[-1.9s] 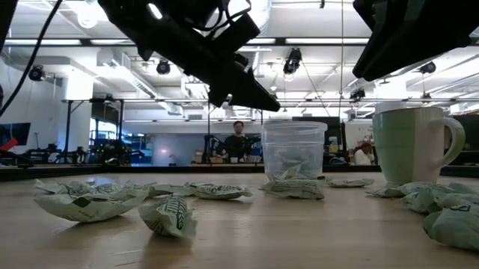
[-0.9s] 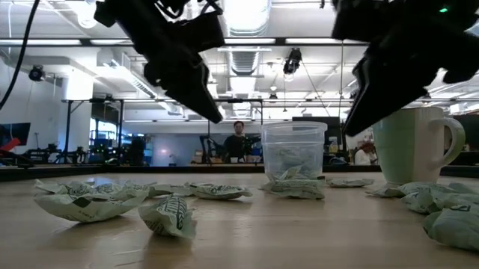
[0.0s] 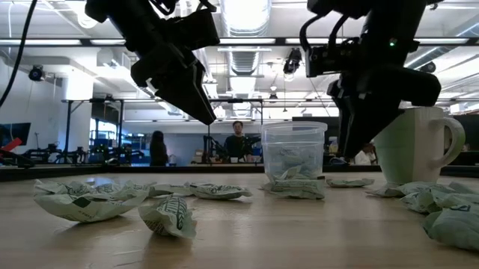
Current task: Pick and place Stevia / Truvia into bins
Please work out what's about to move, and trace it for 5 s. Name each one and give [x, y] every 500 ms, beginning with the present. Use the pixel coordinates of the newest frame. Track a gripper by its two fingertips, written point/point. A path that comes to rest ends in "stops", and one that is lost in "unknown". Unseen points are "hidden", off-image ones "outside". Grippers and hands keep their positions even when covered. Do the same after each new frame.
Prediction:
green stevia packet: [350, 182] [350, 182] [350, 182] [350, 182] [337, 161] [316, 124] [297, 111] [295, 154] [295, 164] stops
green stevia packet: [199, 186] [199, 186] [199, 186] [199, 186] [199, 186] [199, 186] [199, 186] [199, 186] [199, 186] [204, 174] [210, 159]
robot's left gripper: [213, 118]/[211, 121] [213, 118]/[211, 121] [213, 118]/[211, 121] [213, 118]/[211, 121] [213, 118]/[211, 121] [210, 121]/[208, 125] [210, 122]/[207, 126] [202, 131]/[198, 134] [208, 151]/[200, 153] [206, 173]/[198, 177] [205, 188]/[204, 189]
robot's right gripper: [347, 156]/[342, 152] [350, 173]/[344, 169] [353, 180]/[347, 176] [355, 190]/[349, 185] [346, 176]/[346, 176] [345, 118]/[345, 118] [298, 113]/[298, 113] [300, 117]/[297, 114] [328, 103]/[317, 102] [363, 81]/[348, 82] [404, 58]/[388, 61]

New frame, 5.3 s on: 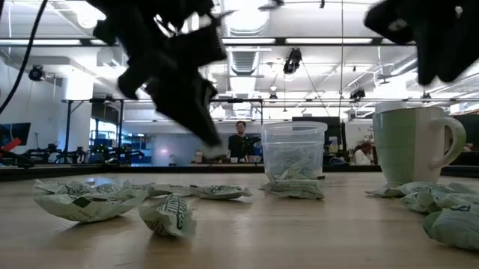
green stevia packet: [214, 150] [252, 138] [283, 144] [284, 159] stops
green stevia packet: [451, 191] [451, 191] [451, 191] [451, 191] [451, 191] [446, 173] [382, 106] [293, 83] [286, 128] [286, 155] [286, 155]
robot's left gripper: [220, 137]/[219, 137] [271, 76]/[272, 76] [275, 97]/[278, 101] [257, 93]/[259, 95] [236, 99]/[235, 100] [186, 132]/[182, 135] [134, 150]/[124, 153] [111, 150]/[97, 153] [86, 155]/[66, 156] [56, 174]/[40, 180] [42, 190]/[34, 194]
robot's right gripper: [439, 83]/[424, 85] [455, 156]/[441, 154] [452, 152]/[439, 150] [441, 166]/[429, 164] [458, 196]/[445, 193] [459, 181]/[459, 181] [357, 71]/[357, 71] [293, 93]/[293, 93] [290, 108]/[289, 106] [306, 107]/[301, 103] [344, 109]/[335, 105]

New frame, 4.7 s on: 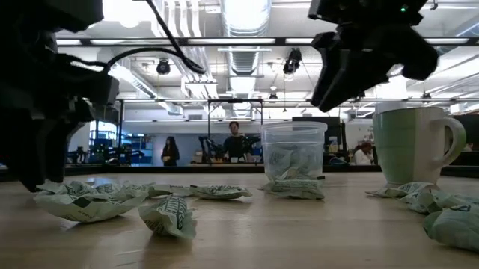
green stevia packet: [55, 188] [52, 185] [136, 153] [220, 120] [272, 102] [275, 121] [278, 139] [280, 150] stops
green stevia packet: [398, 191] [398, 191] [398, 191] [398, 191] [398, 191] [398, 191] [398, 191] [398, 191] [398, 191] [398, 186] [392, 163]
robot's left gripper: [54, 182]/[38, 189] [42, 186]/[41, 186] [190, 99]/[190, 99] [265, 84]/[265, 84] [269, 104]/[269, 104] [281, 92]/[282, 92] [272, 92]/[274, 95] [232, 90]/[230, 89] [223, 92]/[219, 91] stops
robot's right gripper: [321, 109]/[314, 105] [361, 107]/[351, 103] [400, 99]/[389, 97] [401, 97]/[391, 96] [398, 96]/[389, 95] [396, 94]/[388, 93] [422, 106]/[410, 107] [425, 163]/[411, 158] [421, 180]/[398, 171] [424, 198]/[409, 191] [418, 186]/[418, 186]

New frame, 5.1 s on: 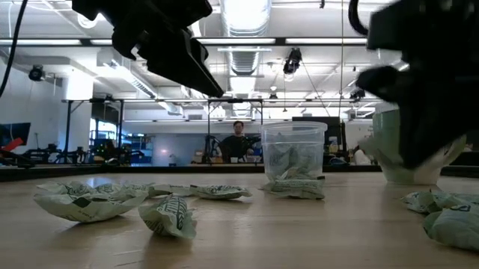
green stevia packet: [391, 158] [335, 134] [300, 133] [298, 152] stops
green stevia packet: [168, 191] [168, 191] [168, 191] [168, 191] [168, 191] [168, 191] [167, 192] [166, 192] [187, 154] [237, 105] [276, 96]
robot's left gripper: [221, 94]/[216, 94] [215, 101]/[209, 101] [207, 111]/[202, 112] [207, 113]/[201, 113] [202, 116]/[196, 114] [187, 142]/[176, 137] [176, 194]/[164, 196] [164, 197]/[163, 197] [189, 153]/[189, 153] [249, 92]/[249, 92] [276, 96]/[276, 96]
robot's right gripper: [405, 168]/[405, 168] [314, 101]/[314, 101] [308, 125]/[308, 125] [308, 128]/[307, 122] [308, 118]/[305, 110] [324, 106]/[318, 97] [327, 96]/[322, 90] [328, 98]/[324, 93] stops

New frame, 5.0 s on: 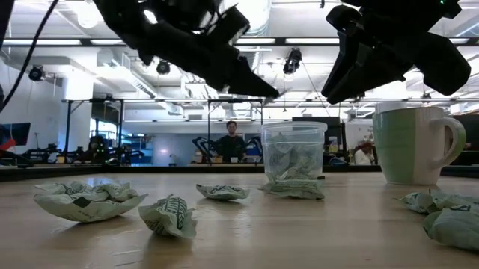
green stevia packet: [276, 96] [295, 117] [293, 146] stops
green stevia packet: [457, 200] [457, 200] [457, 200] [457, 200] [457, 200] [457, 200] [457, 196] [430, 161] [366, 114] [307, 114] [301, 143]
robot's left gripper: [276, 96]/[276, 96] [290, 116]/[290, 116] [287, 107]/[289, 109] [248, 83]/[244, 82] [229, 94]/[222, 92] [230, 94]/[224, 91] [230, 94]/[224, 91] [230, 94]/[224, 92] [225, 102]/[218, 100] [220, 110]/[212, 109] [220, 110]/[212, 109]
robot's right gripper: [329, 100]/[325, 95] [330, 102]/[326, 98] [332, 105]/[328, 101] [408, 121]/[395, 122] [458, 137]/[438, 139] [464, 186]/[437, 184] [471, 208]/[444, 203] [454, 183]/[452, 183] [316, 78]/[316, 77] [293, 107]/[293, 107] [295, 118]/[293, 112]

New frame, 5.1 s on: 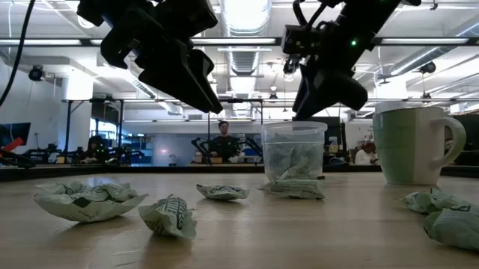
green stevia packet: [223, 192] [223, 192] [225, 192] [224, 188] [240, 146] [278, 82] [291, 108] [292, 139] stops
robot's left gripper: [219, 110]/[212, 109] [219, 129]/[206, 126] [220, 183]/[205, 188] [213, 194]/[209, 196] [232, 142]/[232, 142] [268, 86]/[268, 86] [281, 108]/[281, 108] [277, 108]/[279, 113] [215, 115]/[210, 117] [181, 118]/[170, 117] [182, 116]/[173, 114]
robot's right gripper: [297, 118]/[294, 111] [327, 85]/[321, 79] [350, 68]/[340, 64] [350, 69]/[342, 65] [355, 80]/[347, 76] [354, 80]/[347, 77] [354, 81]/[348, 78] [354, 82]/[348, 78] [354, 82]/[349, 80] [409, 79]/[394, 83] [450, 153]/[419, 154]

